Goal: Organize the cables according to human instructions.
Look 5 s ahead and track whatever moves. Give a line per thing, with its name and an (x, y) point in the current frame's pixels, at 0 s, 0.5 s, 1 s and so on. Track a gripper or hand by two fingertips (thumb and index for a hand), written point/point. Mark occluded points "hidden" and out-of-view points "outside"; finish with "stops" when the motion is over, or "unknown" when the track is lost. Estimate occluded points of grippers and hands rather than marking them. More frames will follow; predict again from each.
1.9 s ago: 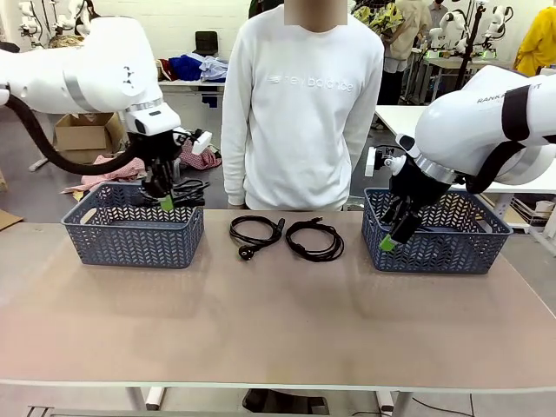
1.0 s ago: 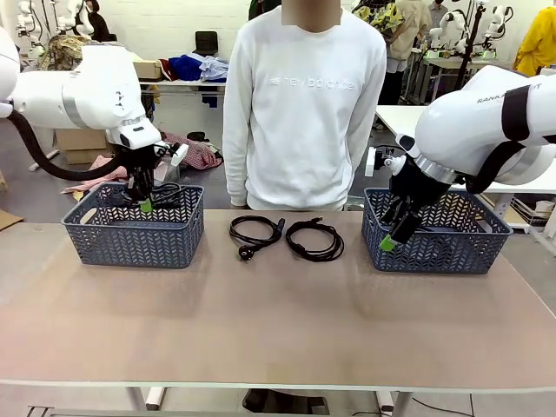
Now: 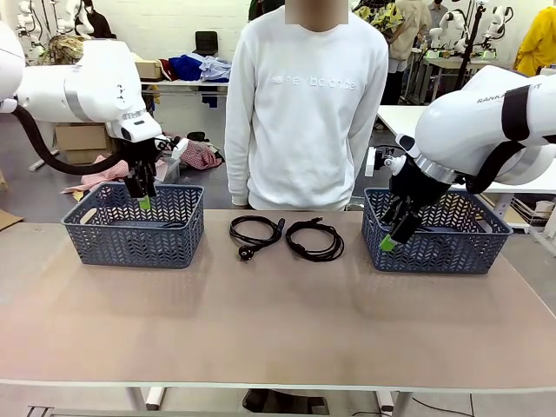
robot's left gripper: (144, 206)/(152, 194) (147, 200)/(158, 185) (152, 200)/(163, 183) (154, 200)/(164, 183) (188, 211)/(188, 191) (216, 230)/(212, 207) (224, 244)/(219, 221) stops

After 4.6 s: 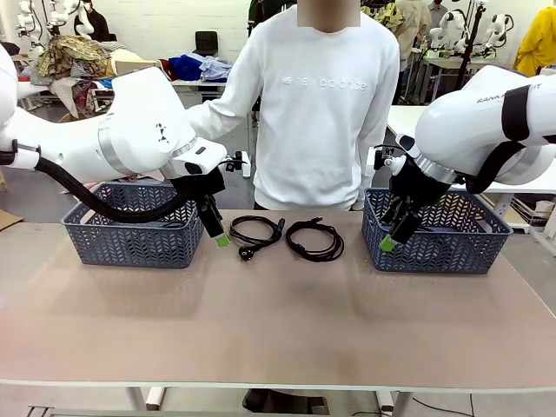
hand on the left: outside outside outside (147, 190)/(141, 203) (146, 190)/(141, 204) (149, 188)/(144, 203) (153, 187)/(149, 201) (155, 185)/(151, 198) (156, 183)/(152, 195) (159, 187)/(155, 196) (159, 191)/(154, 198)
robot's left gripper: (225, 243)/(220, 220) (225, 243)/(220, 220) (225, 243)/(220, 220) (242, 241)/(232, 218) (260, 241)/(248, 217) (265, 241)/(252, 220) (266, 242)/(253, 220) (269, 243)/(255, 222) (277, 241)/(261, 223) (277, 243)/(261, 226) (274, 246)/(258, 229)

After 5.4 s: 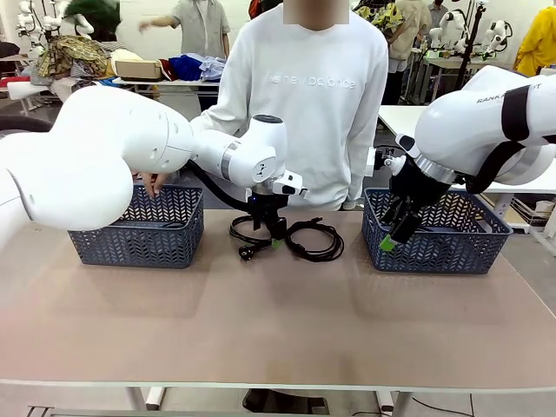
black power cable with plug: (256, 236) (256, 236) (256, 236) (252, 233) (252, 231) (252, 216) (246, 200) (230, 179) (200, 165) (171, 166) (156, 177)
hand on the left: (157, 193)/(153, 198) (161, 193)/(156, 200) (162, 191)/(158, 200) (162, 191)/(160, 203) (162, 190)/(159, 203) (164, 183)/(158, 198) (173, 170)/(167, 182) outside (249, 188)/(248, 198) outside outside
robot's left gripper: (274, 246)/(258, 229) (275, 247)/(258, 230) (272, 247)/(258, 233) (269, 243)/(262, 236) (266, 239)/(264, 237) (268, 219)/(265, 216) (262, 205)/(260, 202) (238, 185)/(238, 182) (207, 170)/(209, 167) (171, 169)/(173, 166) (159, 182)/(161, 179)

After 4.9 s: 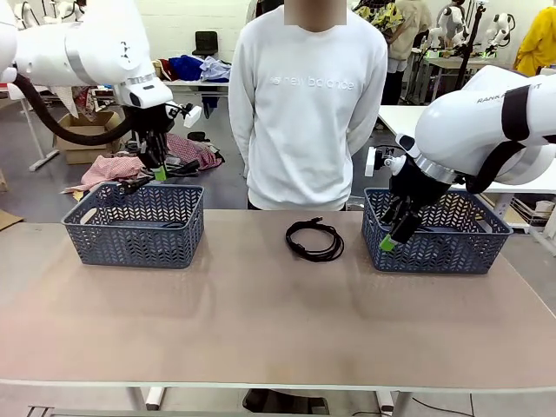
black power cable with plug: (158, 175) (147, 185) (145, 191) (142, 197) (147, 218) (149, 228) stops
robot's left gripper: (162, 179)/(164, 177) (149, 189)/(150, 187) (148, 197)/(151, 194) (144, 199)/(146, 196) (146, 199)/(150, 194) (142, 196)/(151, 184) (141, 188)/(152, 173) (146, 186)/(156, 171) (146, 187)/(156, 172) (179, 201)/(182, 183) (202, 230)/(202, 210)

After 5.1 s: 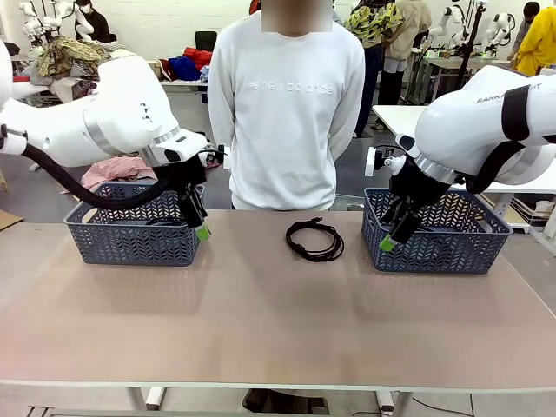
robot's left gripper: (204, 235)/(204, 215) (207, 247)/(208, 226) stops
robot's right gripper: (386, 224)/(384, 250) (386, 224)/(384, 250) (386, 224)/(384, 250) (386, 224)/(384, 250) (386, 224)/(384, 250) (384, 225)/(380, 250) (355, 222)/(337, 240) (334, 217)/(310, 231) (330, 217)/(306, 230) (330, 217)/(306, 231) (322, 229)/(292, 237)

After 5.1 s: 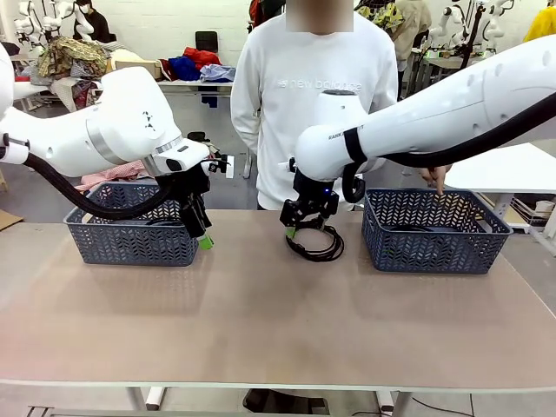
black coiled cable: (314, 241) (314, 241) (314, 241) (314, 241) (314, 241) (314, 241) (317, 241) (319, 241) (320, 232) (321, 205) (323, 186)
hand on the right: (429, 183)/(440, 195) (430, 184)/(441, 196) (431, 185)/(441, 197) (432, 185)/(441, 197) (432, 186)/(440, 198) (431, 186)/(440, 197) (428, 186)/(436, 198) (426, 186)/(432, 199) (424, 186)/(429, 199) outside outside
robot's right gripper: (320, 230)/(289, 237) (316, 231)/(284, 238) (313, 232)/(281, 239) (314, 236)/(282, 242) (314, 238)/(282, 244) (312, 240)/(285, 245) (304, 243)/(290, 246) (296, 246)/(294, 246) (296, 239)/(292, 240) (294, 213)/(290, 214) (322, 190)/(320, 192)

